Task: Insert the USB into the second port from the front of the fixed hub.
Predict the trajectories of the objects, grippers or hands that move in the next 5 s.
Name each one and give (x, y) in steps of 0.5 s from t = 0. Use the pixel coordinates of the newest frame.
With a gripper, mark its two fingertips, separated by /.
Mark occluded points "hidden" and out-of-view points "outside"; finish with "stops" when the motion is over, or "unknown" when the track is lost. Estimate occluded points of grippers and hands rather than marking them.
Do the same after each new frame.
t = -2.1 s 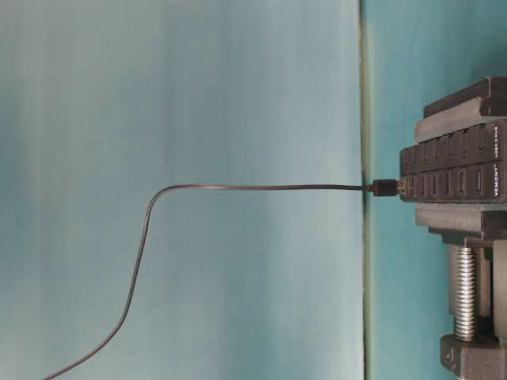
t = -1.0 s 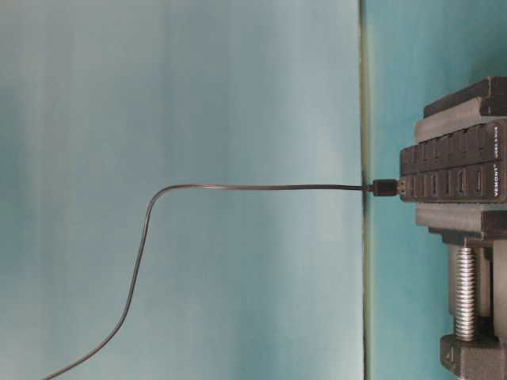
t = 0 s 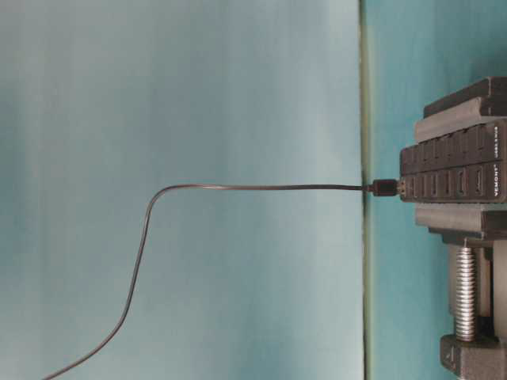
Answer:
robot's right gripper: outside (248, 3)/(248, 3) (278, 41)/(277, 41) (297, 89)/(297, 89) (315, 113)/(314, 113) (333, 131)/(333, 131) (355, 156)/(354, 156) (356, 162)/(355, 162) (368, 168)/(355, 166) (380, 175)/(348, 171) (384, 195)/(351, 188)

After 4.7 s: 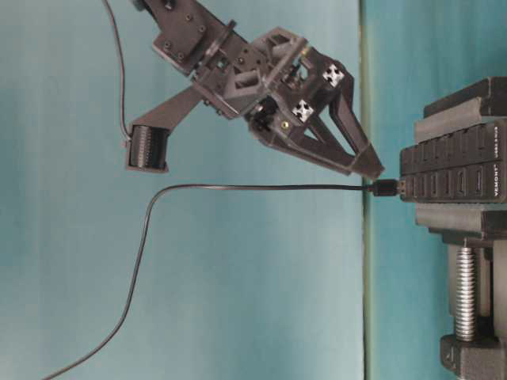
black USB plug with cable: (388, 188) (388, 188) (388, 188) (388, 188) (388, 189) (369, 192) (325, 187) (307, 183) (327, 179) (369, 178) (405, 185)
robot's right gripper: (381, 181)/(348, 176) (389, 199)/(355, 192) (386, 199)/(358, 193) (381, 195)/(374, 193) (379, 195)/(375, 194) (365, 197)/(362, 196) (317, 185)/(315, 185) (286, 186)/(284, 186) (313, 179)/(310, 179) (350, 180)/(347, 180) (391, 190)/(387, 190)

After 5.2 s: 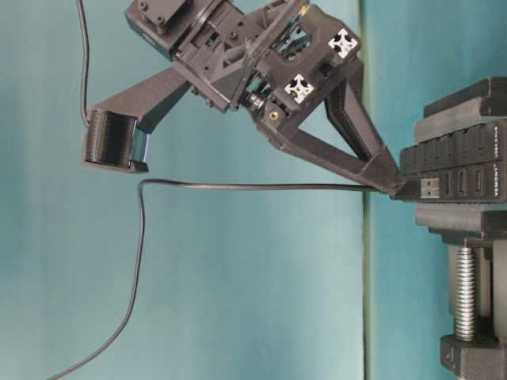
black USB plug with cable: (410, 188) (420, 187) (429, 186) (432, 183) (435, 181) (441, 178) (442, 180) (444, 184) (448, 183) stops
robot's right gripper: (397, 192)/(393, 192) (407, 191)/(403, 191) (417, 190)/(412, 190) (424, 184)/(420, 184) (428, 183)/(423, 183) (433, 178)/(428, 179) (440, 175)/(435, 176) (456, 173)/(451, 174) (468, 167)/(463, 168) (484, 158)/(478, 159) (479, 164)/(473, 165)

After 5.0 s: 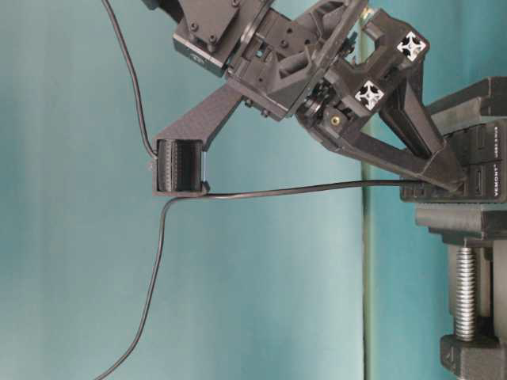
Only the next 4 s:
robot's right gripper: (479, 164)/(473, 165) (498, 162)/(462, 165) (495, 171)/(443, 174) (451, 165)/(408, 168) (396, 146)/(365, 152) (370, 124)/(344, 134) (344, 104)/(323, 118) (311, 81)/(297, 99) (296, 75)/(285, 95)

